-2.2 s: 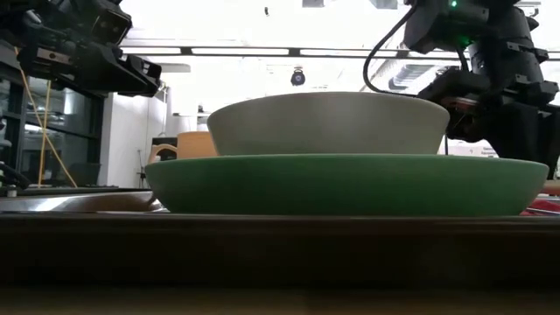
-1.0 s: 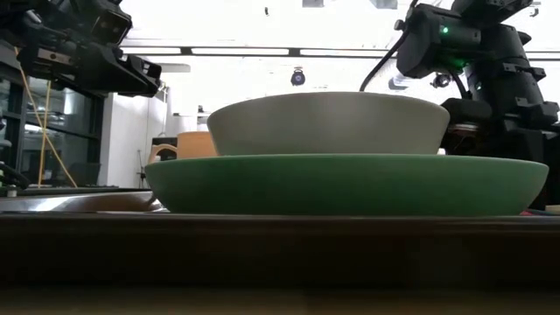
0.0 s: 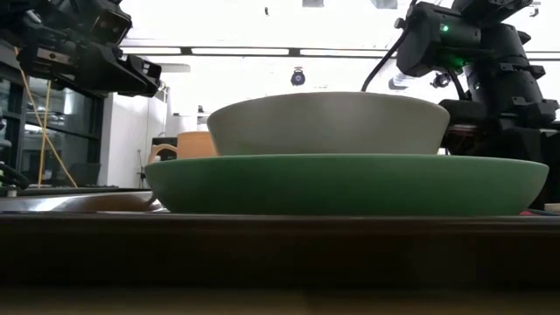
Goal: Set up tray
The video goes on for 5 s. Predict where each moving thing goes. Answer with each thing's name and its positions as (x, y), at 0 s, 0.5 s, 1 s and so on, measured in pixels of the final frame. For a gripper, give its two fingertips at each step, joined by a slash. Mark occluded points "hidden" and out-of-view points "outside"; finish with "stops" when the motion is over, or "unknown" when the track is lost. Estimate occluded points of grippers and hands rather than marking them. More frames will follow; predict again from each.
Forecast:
robot's left gripper: (157, 89)/(145, 87) (157, 89)/(145, 87) (157, 89)/(145, 86) (157, 89)/(145, 86) (157, 89)/(145, 86) (157, 90)/(145, 86) (156, 89)/(145, 86) (151, 70)/(137, 66) (165, 51)/(155, 47) (142, 43)/(133, 38) (134, 42)/(125, 39)
robot's right gripper: (537, 216)/(542, 216) (539, 215)/(554, 216) (536, 207)/(551, 209) (511, 157)/(525, 159) (469, 128)/(479, 133) (463, 113)/(470, 118) (457, 106)/(462, 111) (463, 106)/(469, 111) (453, 75)/(457, 80) (454, 70)/(458, 75) (457, 70)/(461, 75)

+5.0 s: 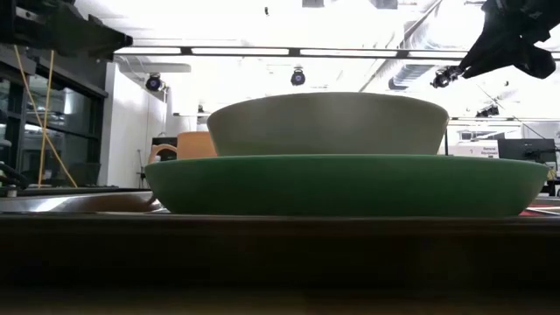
robot's left gripper: (134, 42)/(125, 39) (130, 42)/(122, 39) (132, 43)/(123, 40) (127, 24)/(117, 21) (123, 16)/(112, 13) (125, 21)/(115, 19) (135, 36)/(125, 33) (131, 35)/(120, 32) (141, 66)/(133, 64) (147, 73)/(140, 72) (148, 75)/(142, 74)
robot's right gripper: (457, 70)/(461, 75) (458, 72)/(462, 77) (458, 59)/(460, 64) (456, 57)/(456, 65) (464, 57)/(462, 65) (461, 55)/(459, 63) (448, 84)/(446, 92) (446, 84)/(444, 91) (446, 88)/(443, 94) (440, 112)/(439, 116) (440, 111)/(439, 115)

